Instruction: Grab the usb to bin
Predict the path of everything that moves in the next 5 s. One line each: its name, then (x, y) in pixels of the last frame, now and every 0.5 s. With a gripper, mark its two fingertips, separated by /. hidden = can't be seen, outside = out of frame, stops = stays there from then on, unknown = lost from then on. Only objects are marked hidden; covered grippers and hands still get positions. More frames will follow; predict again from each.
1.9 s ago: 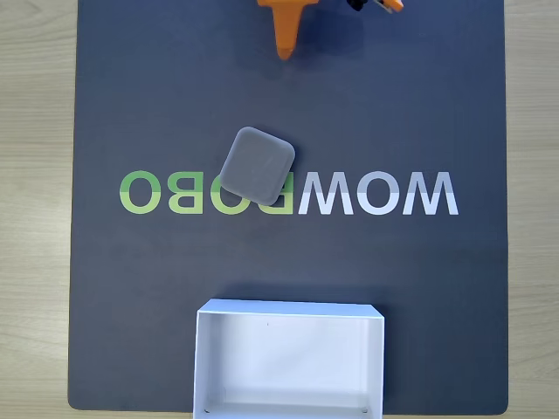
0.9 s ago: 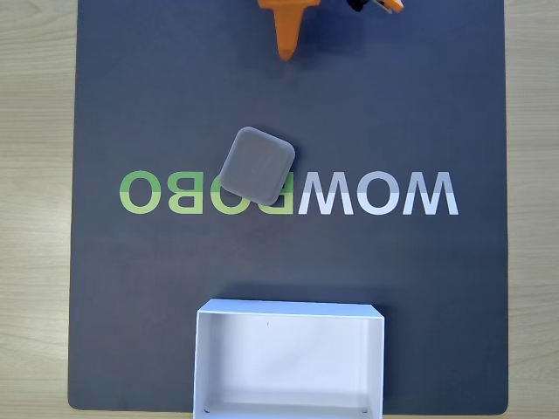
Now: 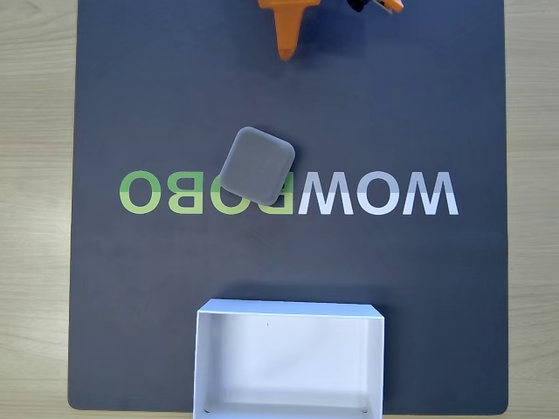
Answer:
gripper: (288, 54)/(288, 54) (288, 57)/(288, 56) (281, 75)/(281, 75) (243, 92)/(244, 87) (232, 77)/(248, 14) (244, 118)/(256, 51) (264, 115)/(276, 32) (270, 132)/(279, 53) (269, 132)/(275, 82) (267, 132)/(274, 77) (288, 25)/outside

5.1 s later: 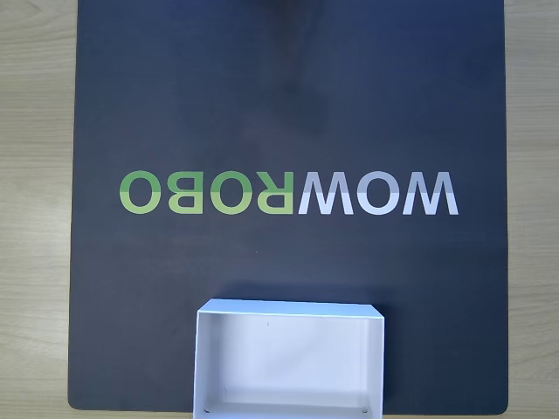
gray rounded USB case: hidden (302, 217) (279, 345) (272, 357) (264, 370) (258, 378) (261, 367) (262, 361) stops
gripper: outside (306, 160)/(287, 97) (293, 305)/(281, 247) (262, 342)/(255, 285) (262, 341)/(256, 284) (271, 341)/(255, 263) (277, 364)/(262, 274) (274, 126)/(273, 118) (278, 7)/(277, 3) (280, 51)/(279, 47) (275, 54)/(274, 50)

